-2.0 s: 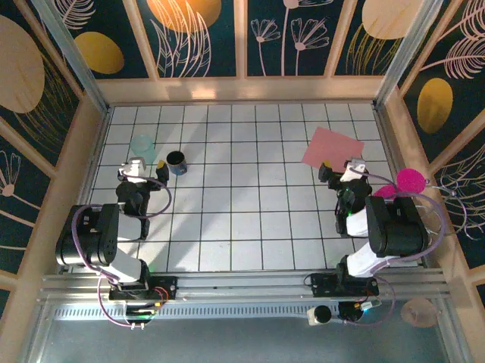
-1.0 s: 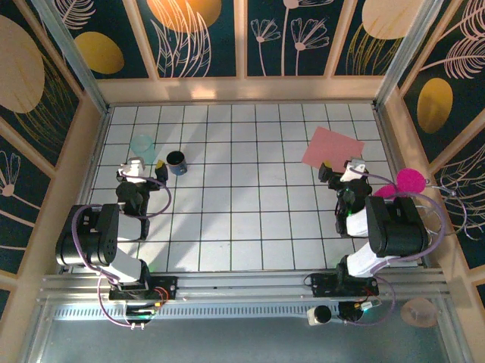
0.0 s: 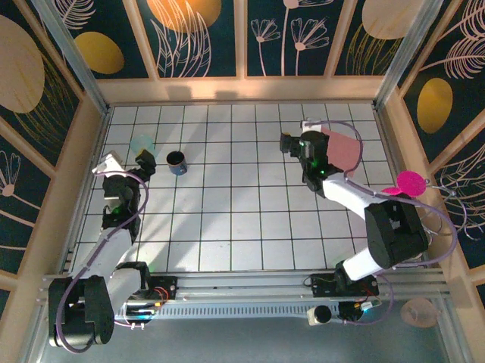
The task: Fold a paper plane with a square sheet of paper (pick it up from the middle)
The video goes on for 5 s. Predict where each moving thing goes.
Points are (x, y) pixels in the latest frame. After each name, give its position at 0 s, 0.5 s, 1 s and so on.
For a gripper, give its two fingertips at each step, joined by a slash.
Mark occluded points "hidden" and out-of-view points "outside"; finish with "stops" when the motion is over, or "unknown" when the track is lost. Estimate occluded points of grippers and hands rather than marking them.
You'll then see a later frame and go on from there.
pink square paper sheet: (333, 154) (333, 154) (317, 161) (290, 173) (263, 186) (252, 191) (252, 191) (252, 191) (251, 190) (248, 188) (247, 185)
robot's left gripper: (120, 163)/(142, 150) (156, 156)/(176, 148) (197, 158)/(217, 153) (208, 161)/(228, 156) (205, 164)/(226, 158) (207, 171)/(227, 165) (230, 187)/(248, 183) (237, 186)/(255, 181) (235, 187)/(255, 182) (235, 187)/(254, 182) (234, 188)/(246, 185)
robot's right gripper: (288, 134)/(315, 135) (310, 140)/(329, 150) (317, 143)/(333, 155) (305, 149)/(321, 160) (239, 189)/(256, 194) (259, 170)/(273, 176) (266, 178)/(275, 181) (267, 186)/(275, 189) (267, 185)/(273, 188) (260, 185)/(265, 187) (256, 188)/(258, 189)

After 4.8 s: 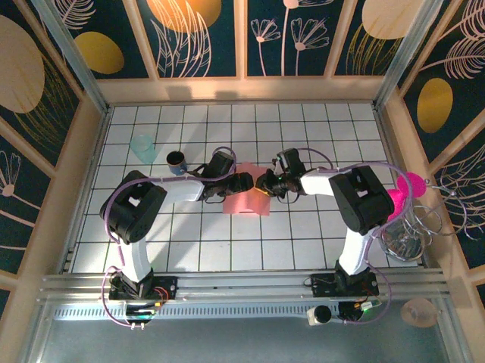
pink square paper sheet: (246, 188) (247, 180) (249, 173) (255, 162) (253, 162) (252, 166) (244, 178) (234, 188) (225, 191) (222, 191) (242, 178)
robot's left gripper: (234, 188)/(250, 183) (235, 188)/(243, 186) (240, 164)/(245, 163) (245, 157)/(247, 154) (241, 158)/(243, 156) (238, 163)/(240, 160) (228, 189)/(234, 183) (209, 189)/(224, 180) (206, 191)/(221, 183) (204, 194)/(220, 186) (203, 184)/(220, 176)
robot's right gripper: (255, 186)/(258, 188) (266, 175)/(268, 177) (273, 163)/(280, 169) (265, 157)/(270, 165) (260, 159)/(263, 164) (263, 162)/(264, 163) (256, 172)/(257, 173) (243, 178)/(243, 178) (234, 181)/(234, 182) (228, 184)/(228, 184) (253, 165)/(253, 165)

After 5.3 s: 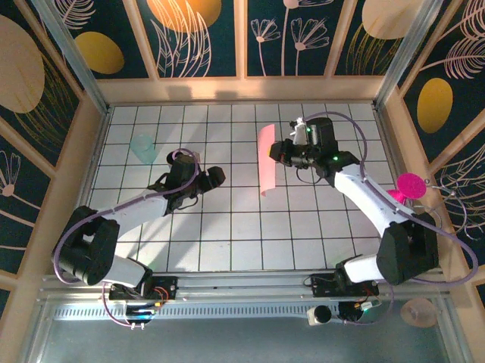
pink square paper sheet: (267, 160) (256, 188) (250, 191) stops
robot's left gripper: (205, 182)/(221, 175) (206, 187)/(222, 180) (213, 191)/(227, 184) (229, 192)/(241, 186) (234, 194)/(243, 191) (233, 195)/(240, 193) stops
robot's right gripper: (268, 152)/(268, 152) (247, 175)/(247, 175) (248, 184)/(248, 184) (253, 185)/(253, 185) (253, 185)/(254, 185) (261, 176)/(266, 180) (266, 167)/(272, 170) stops

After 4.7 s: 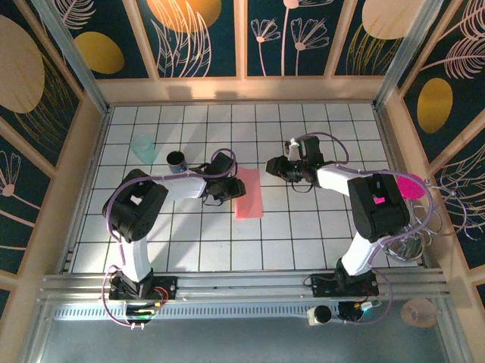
robot's left gripper: (232, 197)/(241, 195) (232, 197)/(241, 195) (232, 197)/(241, 195) (232, 198)/(241, 195) (232, 197)/(241, 195) (224, 186)/(236, 183) (244, 182)/(248, 181) (247, 192)/(249, 192) (246, 195)/(247, 194) (230, 194)/(231, 194) (247, 187)/(248, 187)
robot's right gripper: (265, 168)/(272, 171) (263, 171)/(269, 173) (254, 184)/(255, 184) (253, 190)/(253, 190) (255, 193)/(255, 193) stops

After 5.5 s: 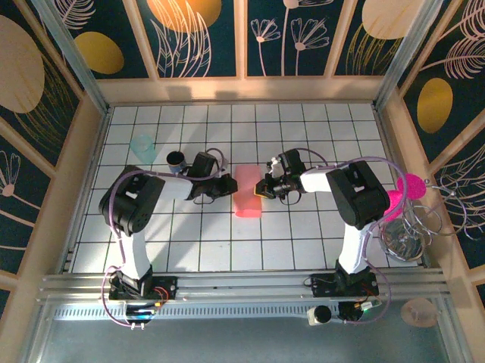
pink square paper sheet: (247, 191) (247, 191) (247, 191) (247, 191) (247, 191) (247, 191) (247, 191) (247, 192) (247, 192) (245, 192) (235, 194)
robot's left gripper: (236, 189)/(237, 188) (236, 178)/(237, 178) (244, 185)/(245, 184) (227, 178)/(228, 177) (250, 173)/(252, 172) (236, 173)/(237, 173) (234, 165)/(235, 165) (244, 171)/(245, 170) (230, 162)/(231, 161) (244, 173)/(245, 173) (243, 201)/(244, 200)

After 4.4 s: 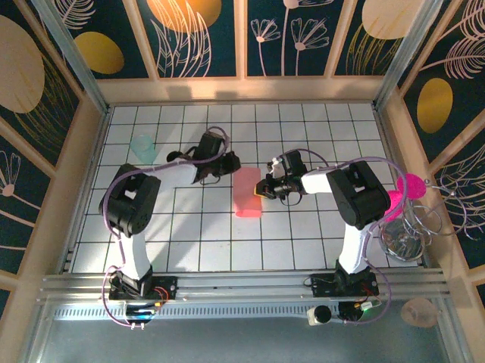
pink square paper sheet: (247, 192) (237, 194) (228, 196) (227, 196) (226, 196) (226, 196) (231, 194) (240, 190) stops
robot's left gripper: (237, 165)/(238, 164) (244, 199)/(245, 199) (224, 203)/(225, 203) (222, 201)/(224, 201) (223, 202)/(224, 201) (222, 203)/(223, 202) (222, 201)/(224, 201) (233, 190)/(236, 190) (239, 203)/(241, 202) (227, 212)/(229, 212) (238, 199)/(239, 199)
robot's right gripper: (256, 196)/(256, 196) (256, 196)/(256, 196) (256, 196)/(256, 196) (256, 193)/(256, 193) (235, 184)/(236, 184) (232, 195)/(232, 195) (233, 196)/(233, 196) (249, 190)/(249, 190) stops

